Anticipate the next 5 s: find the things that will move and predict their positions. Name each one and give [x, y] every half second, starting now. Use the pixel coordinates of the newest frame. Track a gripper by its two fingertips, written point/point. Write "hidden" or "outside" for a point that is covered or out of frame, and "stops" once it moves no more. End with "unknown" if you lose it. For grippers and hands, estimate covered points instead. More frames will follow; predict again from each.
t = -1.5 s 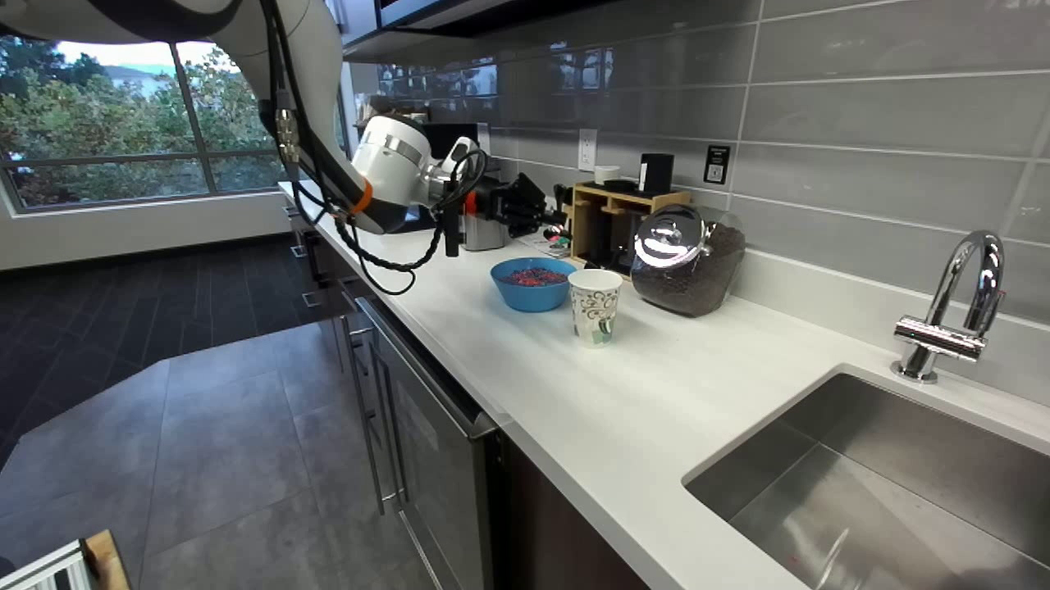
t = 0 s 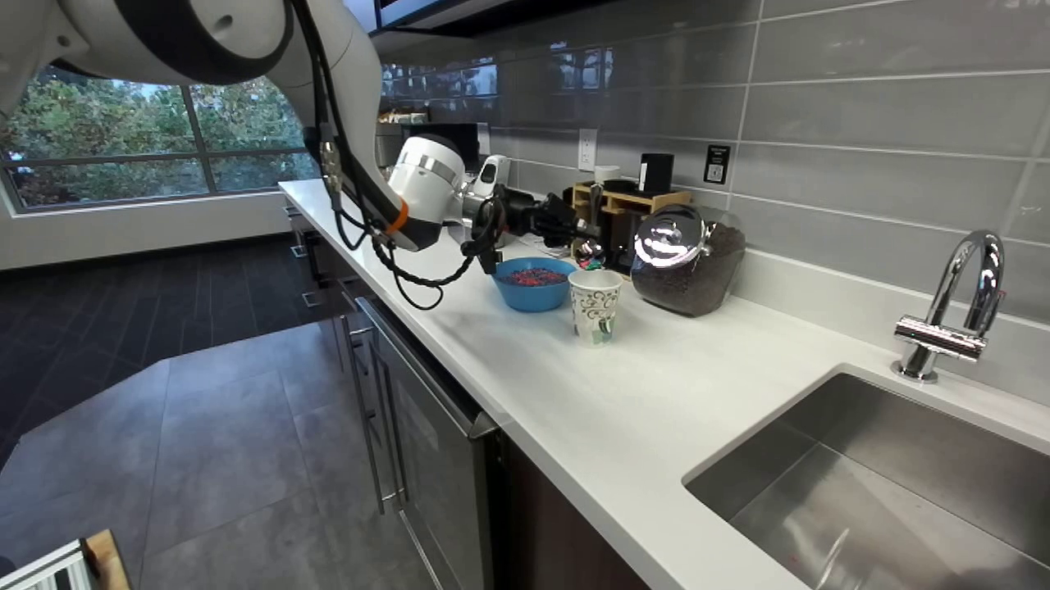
metal spoon: [591, 233] [595, 228] [599, 223] [597, 223] [596, 226] [602, 211] [600, 205] stops
gripper: [599, 231]/[599, 233] [609, 230]/[609, 232] [610, 220]/[610, 222] [605, 223]/[605, 224] [604, 228]/[604, 229] [609, 216]/[609, 216] [609, 207]/[610, 206] [607, 202]/[607, 201] [603, 201]/[603, 200] [601, 202]/[602, 200] [605, 210]/[606, 208]

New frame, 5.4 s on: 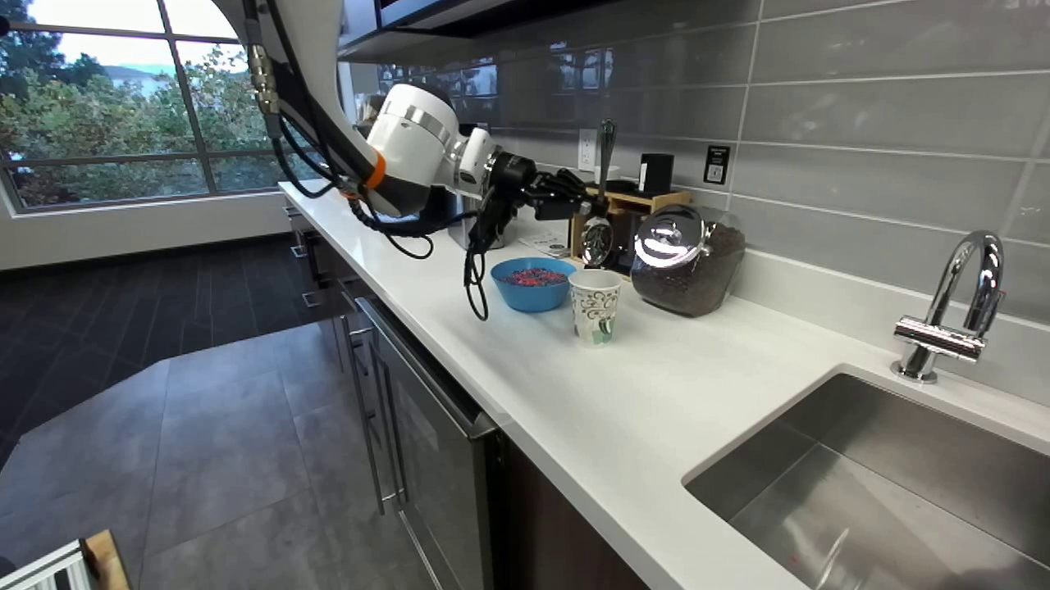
metal spoon: [600, 202] [601, 190] [605, 195] [608, 197] [599, 191] [581, 163] [546, 156] [523, 170] [517, 178] [511, 187] [505, 195]
gripper: [607, 208]/[608, 206] [608, 194]/[609, 193] [611, 199]/[611, 197] [614, 208]/[614, 206] [608, 205]/[608, 203] [588, 168]/[588, 167] [554, 160]/[554, 161] [530, 169]/[530, 170] [511, 179]/[509, 180] [510, 198]/[508, 200] [510, 199]/[509, 200]

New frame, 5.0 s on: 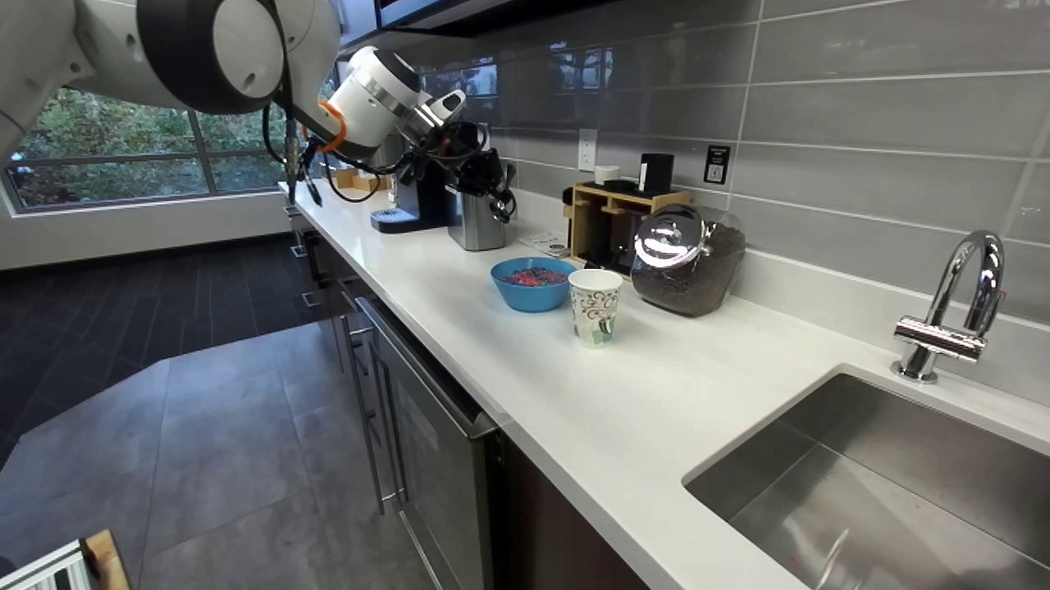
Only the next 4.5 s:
metal spoon: [505, 195] [474, 222] [467, 238] [466, 250] [465, 261] [463, 273] [465, 282] [472, 285] stops
gripper: [510, 199]/[509, 200] [487, 222]/[486, 223] [469, 239]/[468, 240] [475, 251]/[474, 252] [471, 261]/[470, 262] [470, 274]/[469, 274] [470, 283]/[468, 284] [473, 281]/[468, 284] [482, 257]/[465, 271] [465, 165]/[442, 188]

